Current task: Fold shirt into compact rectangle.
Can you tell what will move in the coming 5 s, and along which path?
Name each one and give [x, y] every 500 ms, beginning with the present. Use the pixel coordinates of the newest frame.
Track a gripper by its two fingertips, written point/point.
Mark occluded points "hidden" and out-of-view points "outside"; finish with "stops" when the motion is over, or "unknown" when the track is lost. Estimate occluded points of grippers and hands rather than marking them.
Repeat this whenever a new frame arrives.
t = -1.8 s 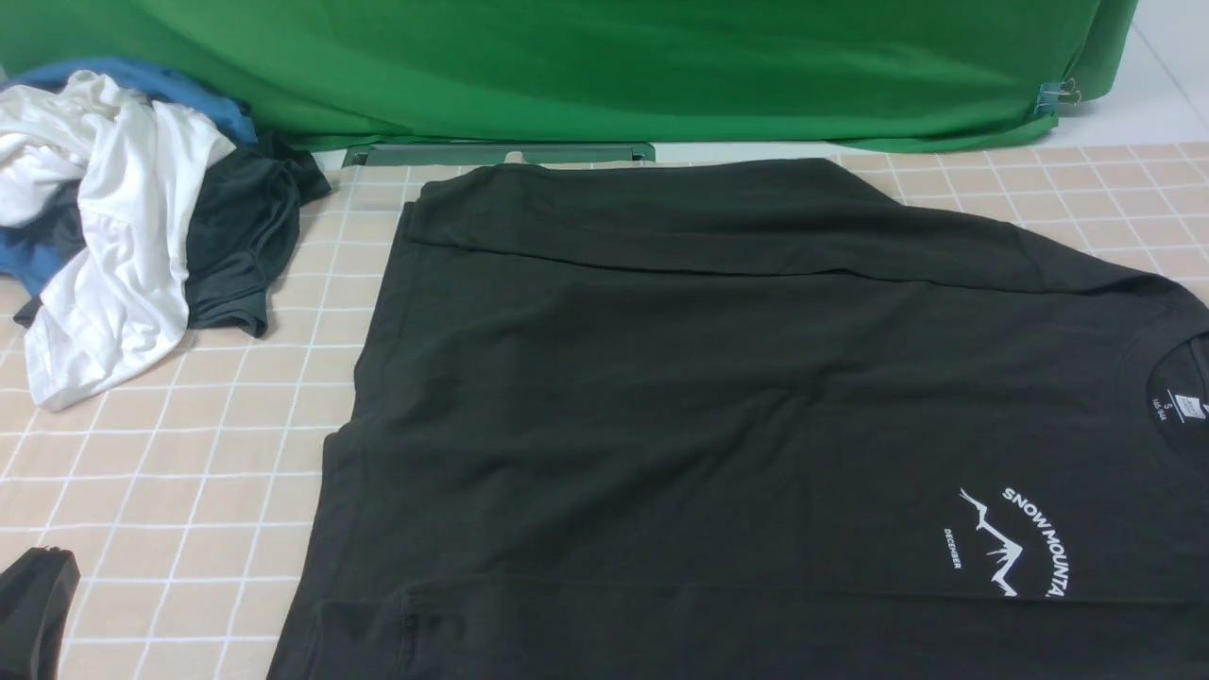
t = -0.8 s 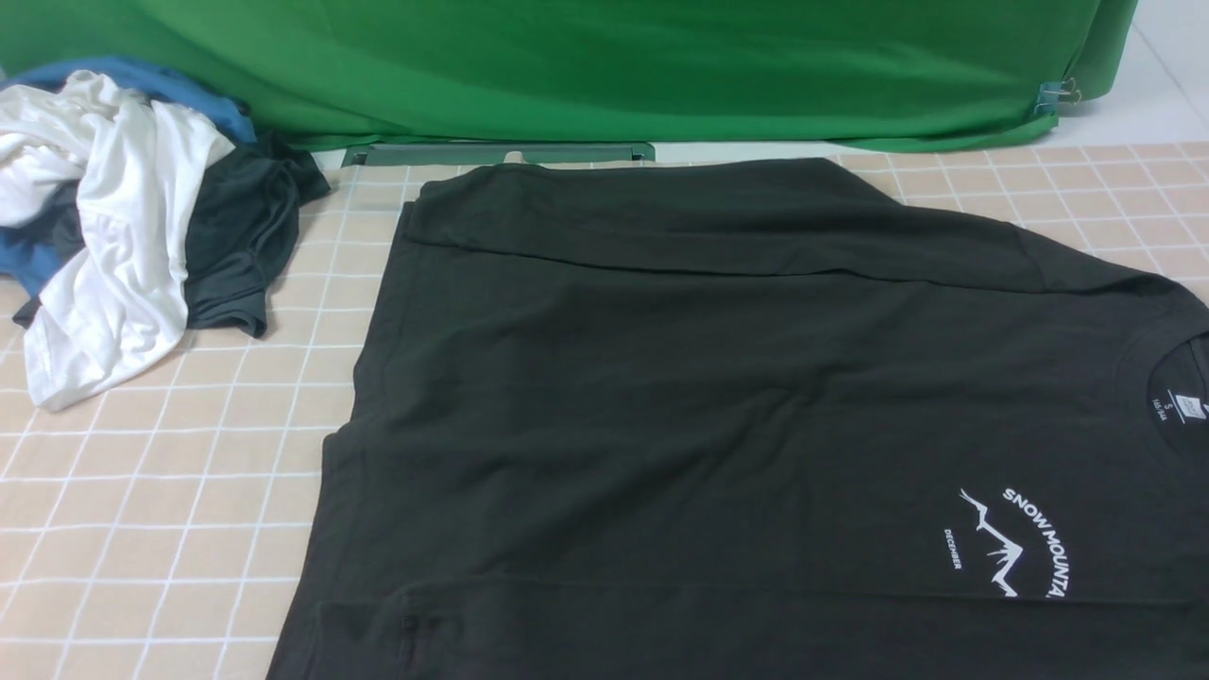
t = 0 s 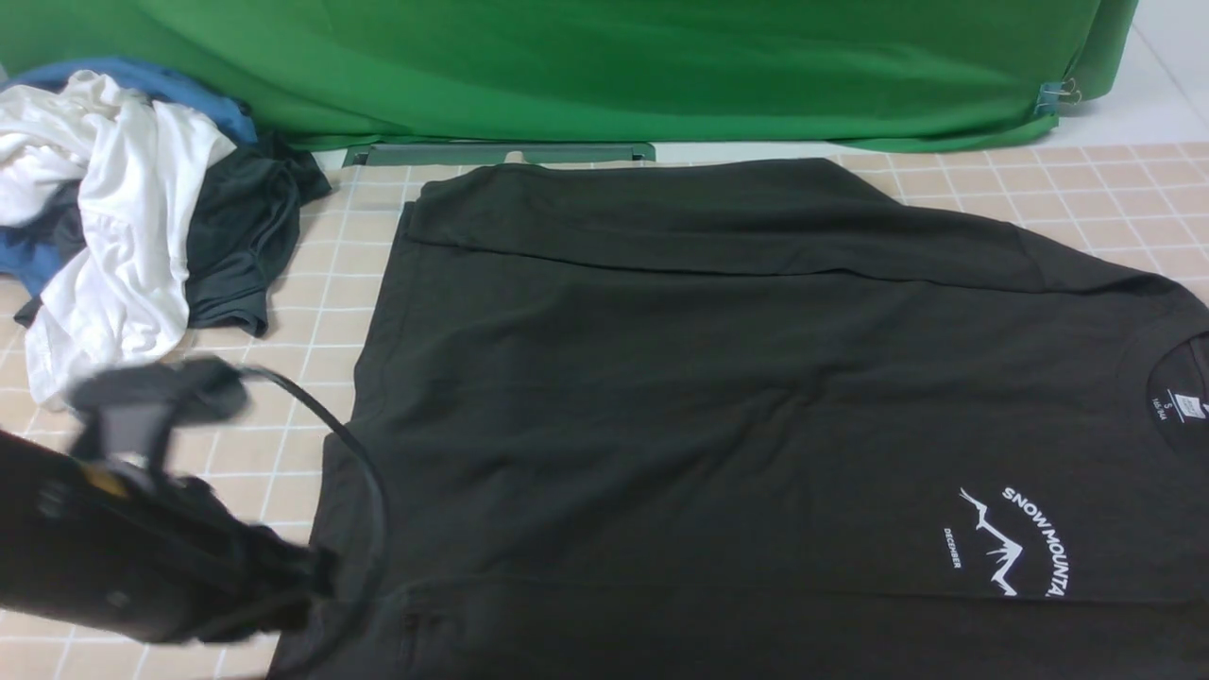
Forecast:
robot's left gripper: [311, 601]/[313, 601] [342, 635]/[368, 641] [358, 628]/[407, 640] [398, 521]/[403, 523] [416, 287]/[421, 289] [416, 330]/[433, 336] [399, 207]/[462, 205] [454, 233]/[502, 231] [479, 241]/[488, 241] [467, 187]/[474, 187] [439, 198]/[447, 198]
robot's right gripper: outside outside [1207, 440]/outside [1207, 434]/outside outside outside [1206, 411]/outside stops

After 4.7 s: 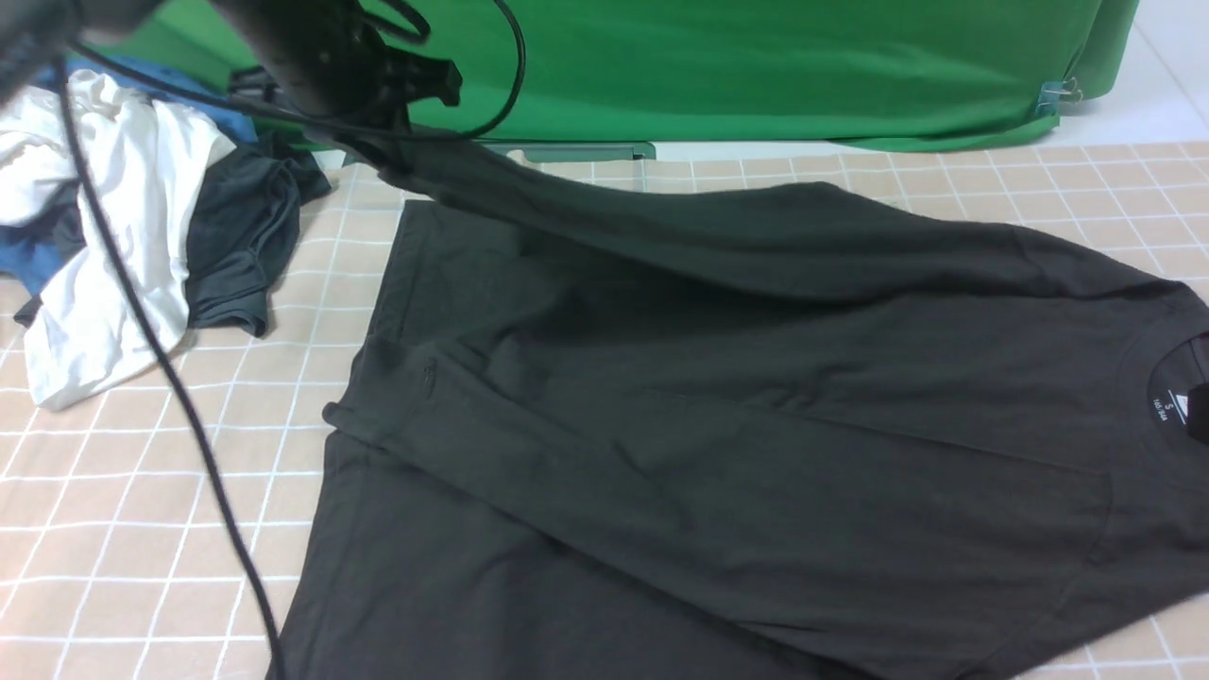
dark gray long-sleeve shirt: [741, 446] [741, 457] [741, 457] [741, 457] [741, 457] [741, 457] [728, 465] [719, 468] [718, 465] [691, 397] [691, 345]
robot's left gripper: [447, 177]/[454, 177] [415, 287]/[423, 288] [393, 443]/[406, 444] [312, 573]/[364, 579] outside outside outside outside [274, 645]/[278, 645] [288, 331]/[291, 330] [377, 160]/[379, 159]
robot's right gripper: [1204, 406]/outside [1205, 404]/outside [1204, 405]/outside [1206, 473]/outside [1200, 458]/outside [1207, 498]/outside [1167, 565]/[1207, 550] [1052, 640]/[1147, 605] [1060, 639]/[1074, 633] [1085, 440]/[1092, 438] [1012, 258]/[1018, 256]

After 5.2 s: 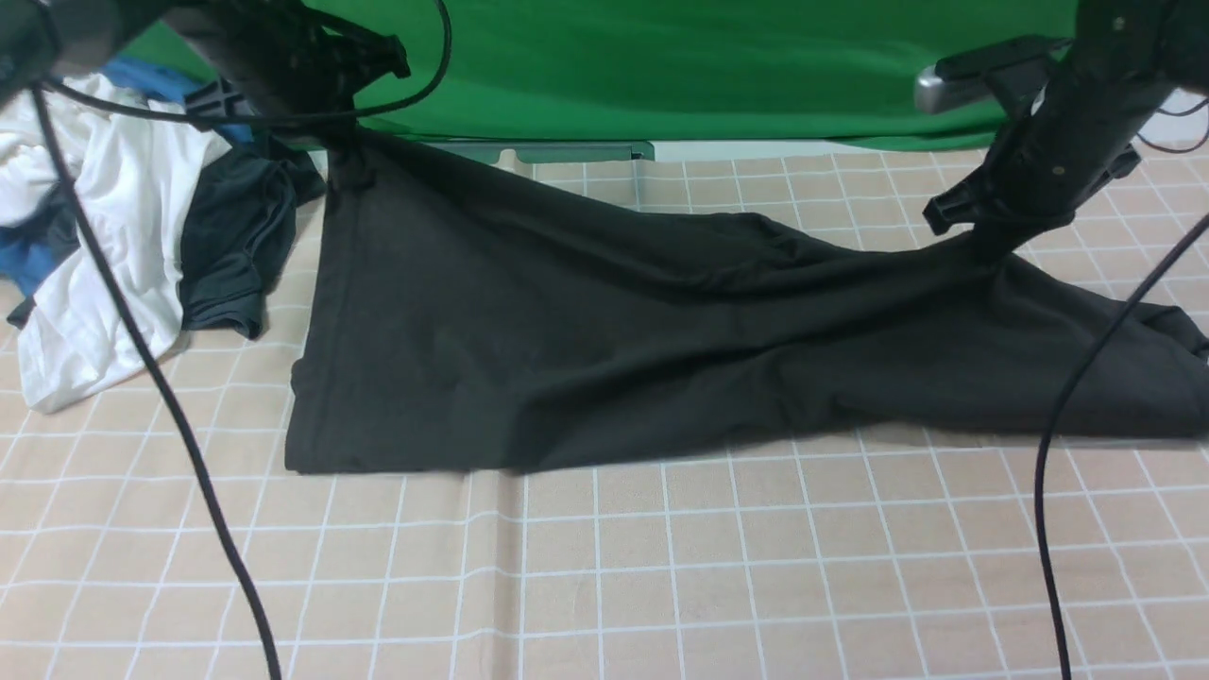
dark gray long-sleeve shirt: [691, 325] [695, 336] [695, 336] [695, 334] [695, 332] [695, 332] [694, 331] [691, 326] [690, 321] [686, 309] [685, 282]
robot's left gripper: [400, 153]/[403, 152] [389, 137]/[420, 132] [459, 295]/[461, 295] [460, 280]/[462, 280] [395, 226]/[408, 226] [401, 268]/[463, 265] [419, 277]/[423, 277] [398, 208]/[402, 209] [399, 203]/[403, 204] [406, 155]/[411, 156] [418, 137]/[424, 138]
robot's right gripper: [981, 251]/[988, 249] [917, 224]/[950, 214] [730, 315]/[734, 314] [767, 212]/[771, 211] [857, 139]/[861, 137] [799, 132]/[804, 130] [776, 137]/[786, 133] [738, 182]/[767, 169] [694, 257]/[737, 224] [714, 201]/[719, 198] [720, 139]/[728, 133]

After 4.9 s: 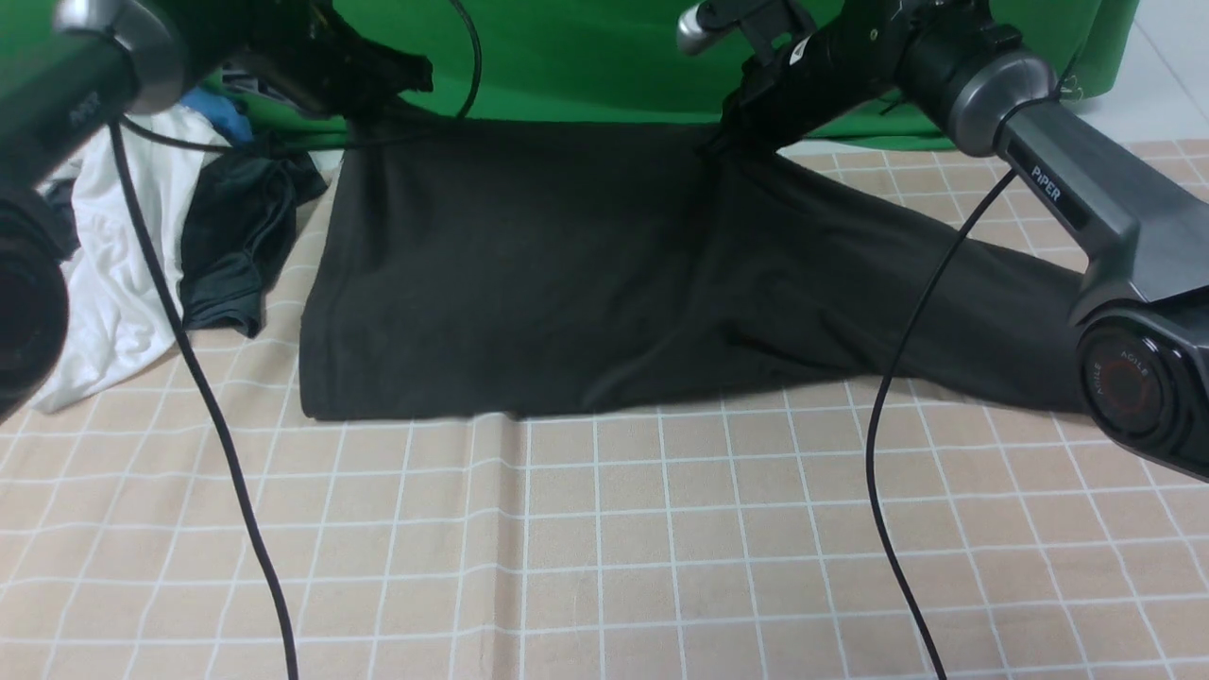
dark gray long-sleeve shirt: [680, 276] [703, 306] [703, 307] [703, 310] [706, 311] [718, 314] [718, 315] [719, 317] [724, 322] stops
robot's left gripper: [419, 124]/[423, 124] [387, 159]/[433, 160] [472, 325]/[474, 325] [473, 401]/[475, 402] [473, 400]/[475, 401] [473, 400]/[475, 400] [473, 400]/[475, 400] [472, 400]/[475, 401] [472, 400]/[475, 401] [462, 343]/[465, 343] [437, 334]/[440, 335]
robot's right gripper: [723, 137]/[728, 134] [770, 147]/[805, 125] [1088, 133]/[1093, 132] outside [1150, 338]/[1173, 344] outside [1194, 266]/outside [1160, 370]/outside outside [1199, 335]/outside [1137, 352]/[1204, 358]

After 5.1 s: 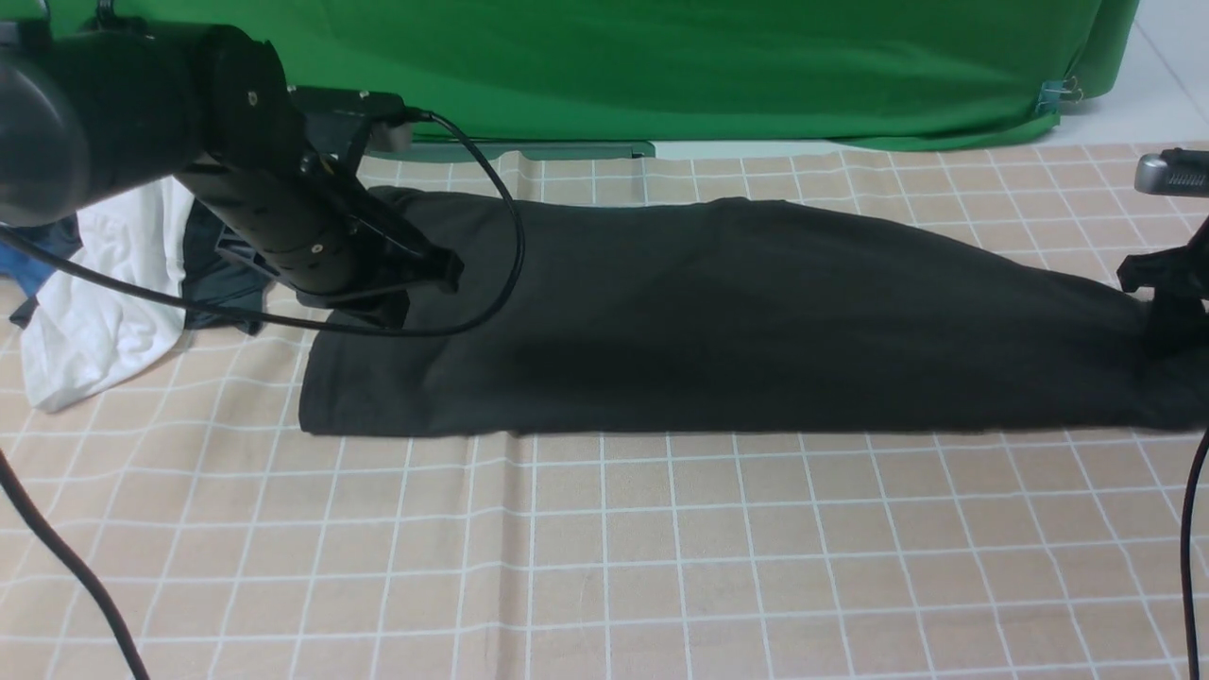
dark gray long-sleeve shirt: [727, 325] [711, 314] [639, 302] [548, 304] [529, 311] [529, 314] [528, 314] [528, 314] [531, 314] [534, 314] [552, 335]
robot's left gripper: [435, 332]/[437, 332] [329, 215]/[332, 216] [137, 205]/[140, 205] [162, 199]/[165, 199] [164, 198]/[168, 198] [265, 226]/[267, 226] [379, 378]/[382, 378] [320, 335]/[323, 334] [334, 401]/[407, 392] [385, 420]/[393, 419] [386, 420]/[392, 419]
robot's right gripper: [1150, 354]/[1197, 357] [1162, 227]/[1177, 227] [766, 111]/[780, 111] [392, 177]/[407, 178] [313, 252]/[368, 253] [577, 167]/[585, 164] [806, 134]/[811, 133] [855, 149]/[862, 147] [851, 172]/[864, 168] [773, 255]/[821, 248] [688, 372]/[752, 365]

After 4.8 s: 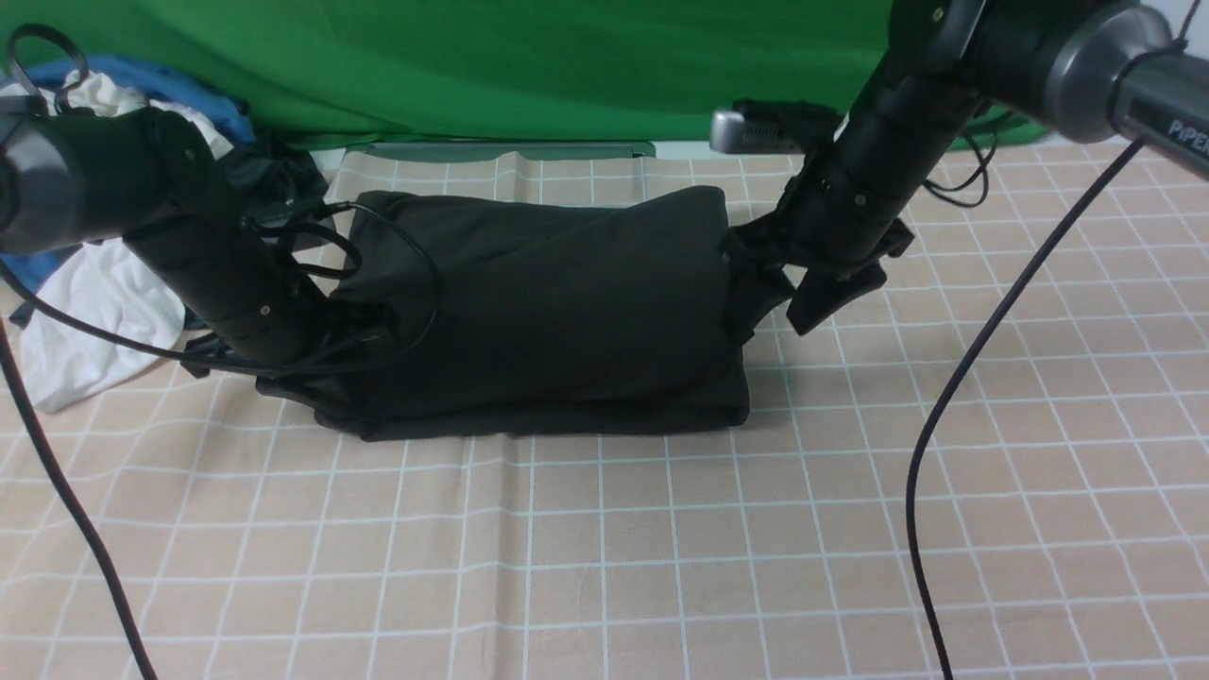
dark gray long-sleeve shirt: [535, 314] [572, 360] [608, 406] [618, 429] [622, 446] [625, 463] stops
robot's left gripper: [386, 420]/[392, 419] [388, 419]/[394, 418] [394, 451]/[399, 450] [404, 564]/[439, 561] [336, 444]/[351, 446] [106, 510]/[110, 511] [32, 530]/[36, 532] [27, 523]/[31, 524] [13, 474]/[17, 475] [61, 575]/[65, 576] [62, 576]/[66, 576]
robot's right gripper: [728, 323]/[790, 318] [694, 384]/[719, 379] [808, 391]/[820, 387] [863, 531]/[910, 511] [1061, 255]/[1068, 252] outside outside outside stops

